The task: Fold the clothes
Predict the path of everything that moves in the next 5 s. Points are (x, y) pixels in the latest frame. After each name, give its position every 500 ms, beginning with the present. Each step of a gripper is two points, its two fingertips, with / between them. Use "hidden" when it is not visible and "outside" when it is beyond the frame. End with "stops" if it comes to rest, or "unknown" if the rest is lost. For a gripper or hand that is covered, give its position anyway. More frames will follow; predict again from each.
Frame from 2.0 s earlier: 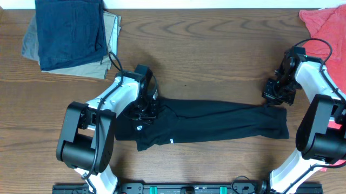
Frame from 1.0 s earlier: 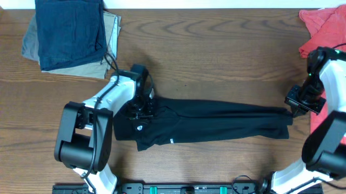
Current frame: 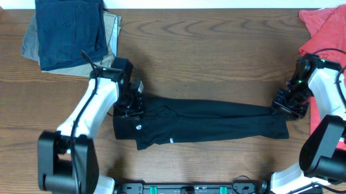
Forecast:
black pants: (198, 122) (198, 122) (197, 121) (189, 117) (178, 114) (177, 114) (176, 114) (174, 114) (187, 113) (185, 113) (178, 114)
robot's left gripper: (143, 118)/(143, 118) (159, 121)/(159, 121) (146, 123)/(146, 123) (127, 118)/(127, 118) (112, 118)/(113, 117) (102, 118)/(125, 108) stops
robot's right gripper: (272, 114)/(279, 118) (250, 123)/(252, 123) (251, 124)/(252, 124) (245, 116)/(249, 118) (245, 93)/(269, 102) (265, 98)/(286, 111) (249, 104)/(262, 112) (245, 112)/(245, 112) (274, 98)/(274, 98) (247, 95)/(247, 95) (215, 101)/(215, 101)

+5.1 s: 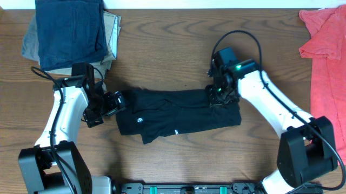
robot's left gripper: (103, 120)/(126, 109) (103, 120)/(126, 109) (103, 120)/(126, 109) (103, 120)/(126, 109) (103, 120)/(126, 109) (103, 119)/(126, 109) (103, 119)/(126, 109) (103, 119)/(126, 109) (103, 119)/(126, 109) (102, 119)/(125, 109) (92, 114)/(113, 103)
robot's right gripper: (211, 104)/(212, 104) (195, 110)/(215, 110) (219, 102)/(225, 102) (207, 121)/(208, 121) (204, 109)/(206, 109) (192, 102)/(197, 102) (195, 105)/(200, 105) (218, 106)/(230, 105) (224, 120)/(226, 120) (223, 110)/(244, 112) (250, 95)/(277, 103)

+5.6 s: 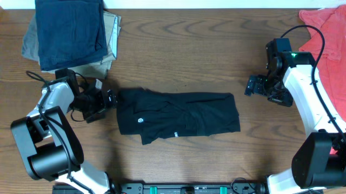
black pants: (177, 115) (179, 115) (182, 115) (171, 116) (152, 115) (163, 114) (169, 114) (169, 114) (169, 114) (171, 115) (181, 119)
robot's left gripper: (106, 115)/(123, 106) (126, 113)/(140, 105) (139, 116)/(140, 116) (119, 119)/(120, 119) (108, 106)/(109, 106) (150, 98)/(151, 98) (173, 104)/(182, 105) (175, 115)/(185, 116) (175, 118)/(179, 118) (186, 122)/(187, 122) (201, 127)/(202, 127)

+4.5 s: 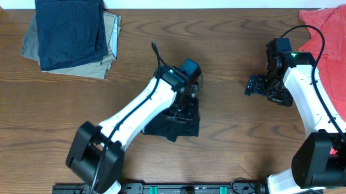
black pants: (171, 115) (181, 119) (184, 119) stops
robot's left gripper: (186, 122)/(187, 122) (201, 127)/(202, 127) (202, 133)/(214, 137) (199, 115)/(200, 115) (203, 135)/(203, 135) (203, 146)/(204, 146) (194, 101)/(195, 101) (197, 109)/(197, 109) (204, 113)/(205, 114) (204, 122)/(204, 122) (200, 142)/(200, 142)

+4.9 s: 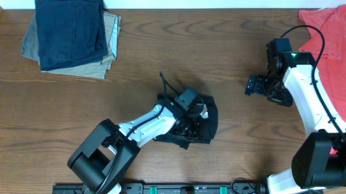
robot's left gripper: (202, 139)/(202, 139) (203, 149)/(203, 149) (179, 117)/(194, 121) (158, 105)/(158, 105) (168, 113)/(168, 113) (170, 116)/(170, 116) (163, 131)/(164, 131) (163, 139)/(164, 139) (155, 122)/(164, 122) (140, 112)/(159, 109) (158, 112)/(170, 109)

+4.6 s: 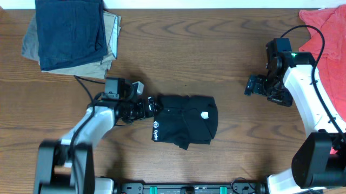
black pants: (185, 120) (188, 121) (187, 120) (160, 91) (126, 48) (106, 30) (93, 23) (85, 20) (79, 18) (78, 20) (77, 21)
robot's left gripper: (143, 113)/(162, 109) (161, 114)/(170, 111) (165, 116)/(167, 115) (142, 71)/(144, 71) (112, 33)/(115, 34) (93, 18)/(97, 18) (75, 13)/(78, 13) (56, 6)/(59, 6) (53, 16)/(55, 15) (20, 32)/(46, 24) (30, 31)/(54, 23)

